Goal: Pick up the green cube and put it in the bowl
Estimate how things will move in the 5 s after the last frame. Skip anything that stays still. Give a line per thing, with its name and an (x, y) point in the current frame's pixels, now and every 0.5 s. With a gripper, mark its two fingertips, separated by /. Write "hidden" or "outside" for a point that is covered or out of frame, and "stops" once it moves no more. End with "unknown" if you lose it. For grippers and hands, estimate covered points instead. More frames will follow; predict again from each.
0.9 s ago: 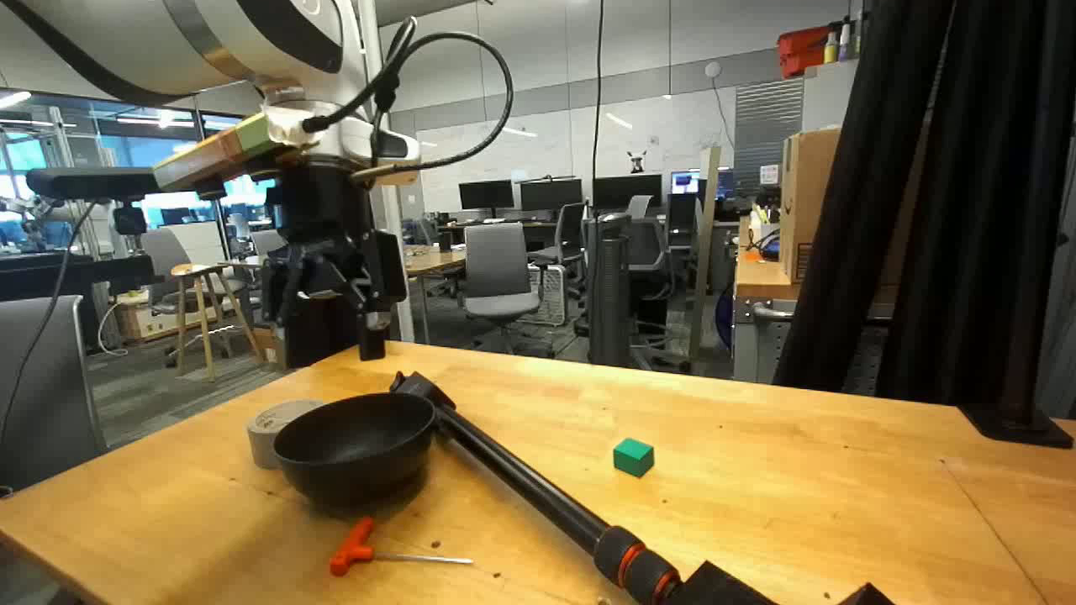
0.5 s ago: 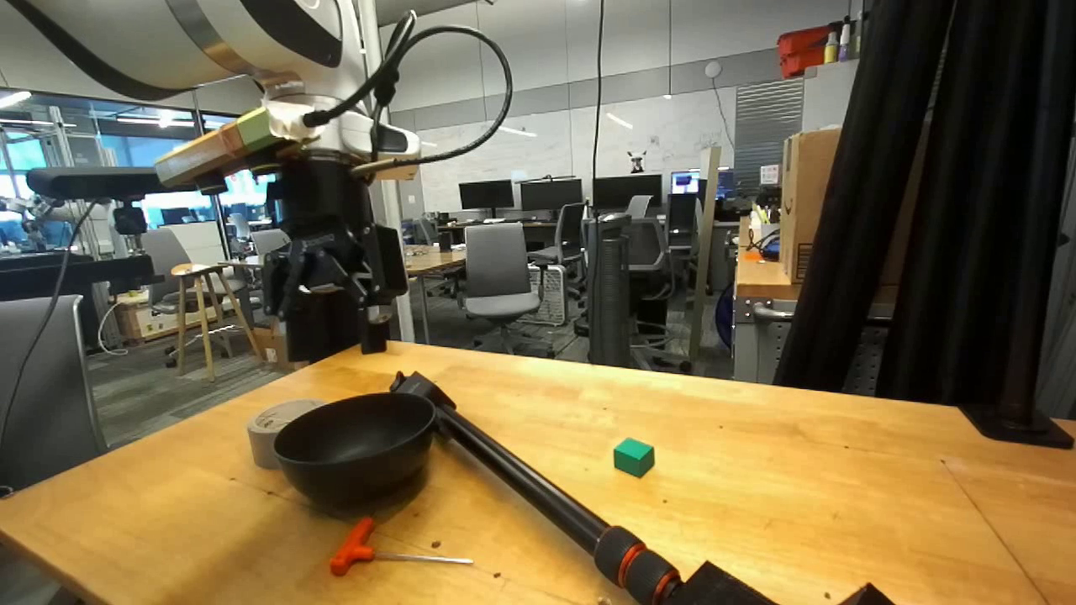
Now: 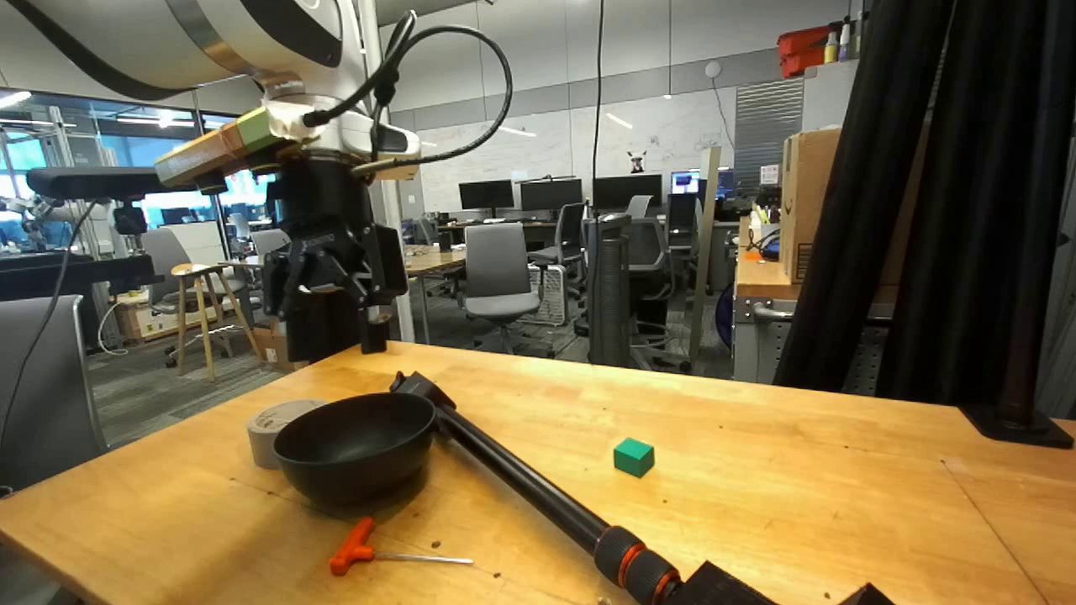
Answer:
gripper: (373, 352)/(304, 360) (373, 352)/(304, 360) (373, 352)/(304, 360) (380, 357)/(310, 364) (460, 343)/(382, 355) (543, 319)/(462, 333) (584, 317)/(505, 329) (629, 337)/(549, 344) (642, 372)/(563, 376) (661, 392)/(583, 394) (667, 415)/(590, 415)

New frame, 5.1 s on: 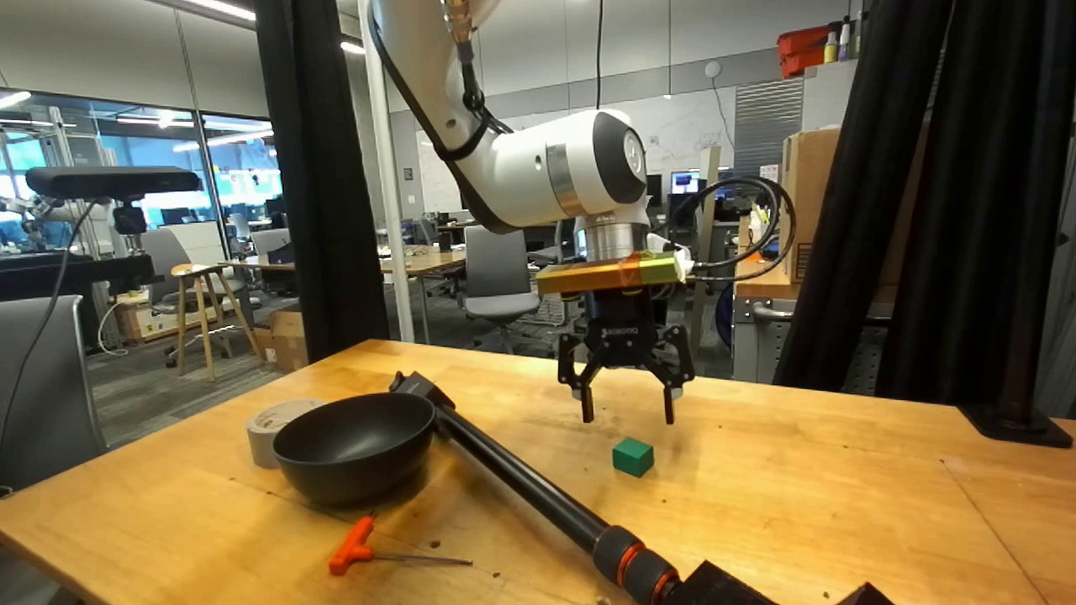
green cube: (634, 457) (634, 457) (631, 456) (626, 454) (616, 445) (595, 417) (562, 402) (512, 395) (452, 385) (389, 383) (344, 391)
gripper: (668, 423)/(591, 422) (672, 447)/(597, 443) (665, 456)/(603, 450) (647, 458)/(616, 456) (633, 447)/(603, 446) (614, 417)/(583, 418) (584, 403)/(554, 406) (536, 391)/(506, 396) (476, 381)/(447, 387) (414, 376)/(386, 384) (365, 389)/(336, 392)

